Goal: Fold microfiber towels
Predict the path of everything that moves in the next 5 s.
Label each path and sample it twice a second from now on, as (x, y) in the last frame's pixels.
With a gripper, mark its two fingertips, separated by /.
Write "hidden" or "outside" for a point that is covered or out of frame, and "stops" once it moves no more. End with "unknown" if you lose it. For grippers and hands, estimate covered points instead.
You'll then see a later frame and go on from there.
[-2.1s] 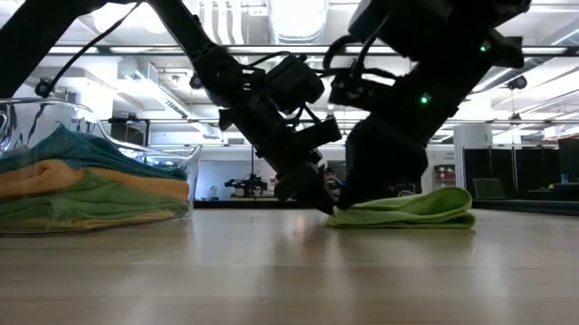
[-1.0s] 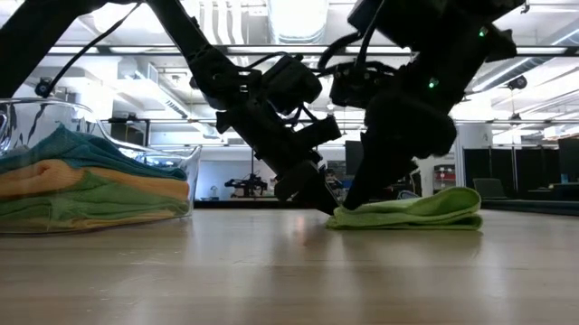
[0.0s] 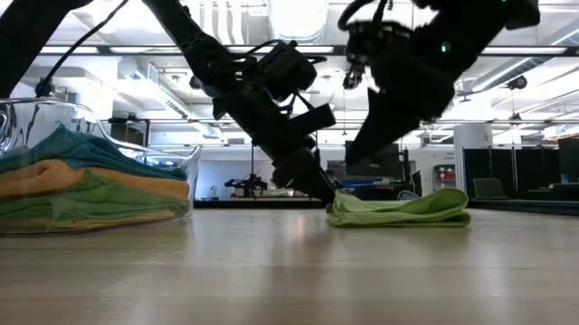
light green microfiber towel: (399, 210) (399, 210) (399, 210) (398, 210) (396, 210) (400, 210) (410, 209) (417, 209) (428, 210) (441, 210) (449, 210)
robot's left gripper: (335, 194)/(336, 200) (328, 197)/(332, 203) (325, 181)/(330, 189) (325, 197)/(333, 204) (322, 201)/(331, 208) (321, 207)/(331, 215) (319, 212)/(329, 220) (322, 206)/(330, 216) (348, 206)/(357, 215) (355, 203)/(359, 214) (370, 203)/(372, 211)
robot's right gripper: (347, 160)/(350, 158) (339, 162)/(344, 160) (352, 142)/(355, 141) (345, 193)/(348, 189) (341, 210)/(343, 207) (345, 217)/(345, 217) (357, 203)/(357, 203) (365, 207)/(365, 207) (364, 207)/(364, 206) (378, 212)/(378, 212) (380, 213)/(380, 213)

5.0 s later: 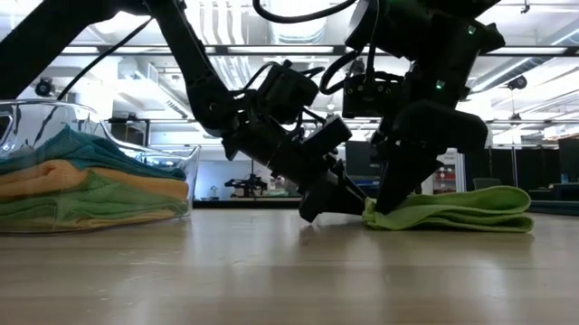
light green microfiber towel: (449, 210) (435, 204) (425, 205) (404, 210) (387, 212) (388, 213) (389, 218) (399, 218) (399, 218) (399, 218) (445, 218)
robot's left gripper: (370, 203)/(372, 211) (355, 217)/(355, 217) (350, 217)/(350, 217) (347, 208)/(347, 208) (344, 204)/(344, 205) (323, 177)/(327, 185) (312, 198)/(327, 195) (294, 189)/(318, 179) (293, 224)/(322, 209) (298, 230)/(329, 214) (334, 270)/(346, 264)
robot's right gripper: (380, 213)/(380, 213) (385, 191)/(385, 191) (374, 184)/(374, 184) (340, 192)/(340, 193) (377, 173)/(377, 172) (396, 196)/(400, 195) (398, 218)/(395, 215) (383, 170)/(383, 169) (400, 168)/(393, 168) (396, 168)/(389, 165) (402, 156)/(395, 155)

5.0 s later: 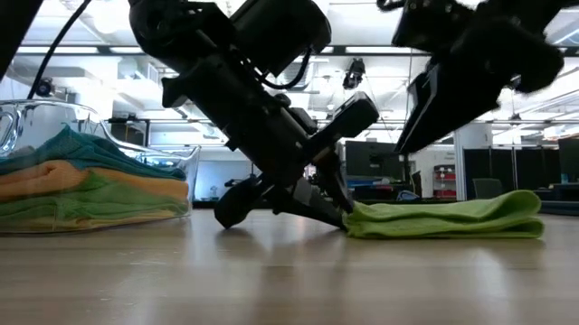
light green microfiber towel: (445, 218) (382, 214) (260, 195) (213, 203) (211, 213) (248, 218) (287, 218) (307, 218) (316, 218) (299, 217) (237, 199)
robot's left gripper: (334, 270)/(346, 264) (317, 209)/(317, 209) (249, 141)/(250, 141) (214, 171)/(214, 171) (188, 180)/(199, 180) (163, 161)/(180, 159) (261, 137)/(284, 122) (280, 200)/(305, 192) (271, 233)/(297, 230) (277, 250)/(278, 250) (243, 175)/(243, 175)
robot's right gripper: (402, 156)/(395, 155) (434, 113)/(431, 115) (437, 123)/(435, 125) (440, 125)/(438, 127) (352, 108)/(352, 118) (258, 235)/(268, 231) (360, 168)/(363, 172) (383, 145)/(385, 150) (388, 157)/(390, 160) (396, 157)/(396, 161) (397, 149)/(398, 153)

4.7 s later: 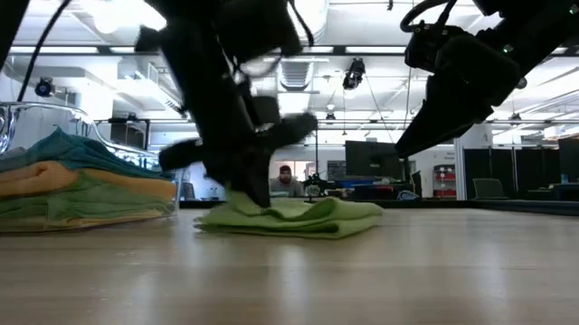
light green microfiber towel: (289, 217) (203, 187) (129, 154) (87, 140) (81, 150) (81, 152) (80, 156) (74, 156) stops
robot's left gripper: (267, 214)/(267, 214) (218, 159)/(218, 159) (113, 113)/(113, 113) (59, 146)/(59, 146) (47, 149)/(49, 150) (51, 121)/(69, 130) (47, 166)/(70, 172) (60, 166)/(82, 170) (52, 139)/(77, 140) outside/(16, 179) (68, 145)/(93, 147)

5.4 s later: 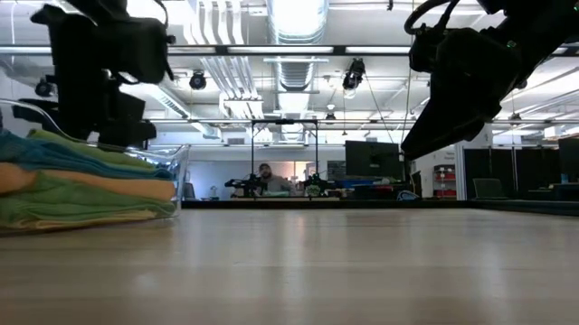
light green microfiber towel: (72, 154) (74, 157) (76, 159) (84, 159) (93, 157) stops
clear plastic bin of towels: (77, 172) (77, 173) (78, 173) (86, 173) (97, 172) stops
robot's left gripper: (83, 177)/(106, 183) (109, 154)/(129, 157) (72, 165)/(91, 163) (107, 171)/(122, 167) (218, 79)/(226, 56) (263, 58)/(268, 44) (195, 33)/(195, 31) (158, 56)/(158, 56) (117, 38)/(117, 38) (138, 57)/(138, 57) (140, 75)/(140, 75)
robot's right gripper: (403, 151)/(406, 158) (404, 151)/(406, 157) (404, 151)/(406, 157) (404, 151)/(406, 157) (380, 129)/(383, 137) (354, 78)/(355, 80) (428, 46)/(428, 47) (453, 66)/(453, 66) (467, 66)/(467, 66) (458, 63)/(457, 63) (447, 110)/(446, 110)

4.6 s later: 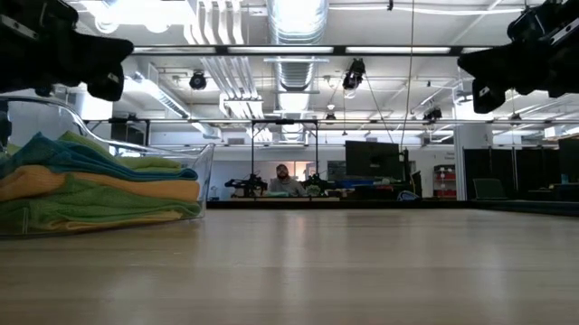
robot's left gripper: (138, 60)/(138, 60) (148, 90)/(148, 90) (150, 92)/(150, 92) (143, 91)/(143, 91) (146, 106)/(146, 106) (146, 115)/(146, 115) stops
robot's right gripper: (458, 60)/(457, 61) (446, 117)/(446, 117) (461, 65)/(461, 66) (472, 69)/(472, 70) (469, 80)/(468, 80) stops

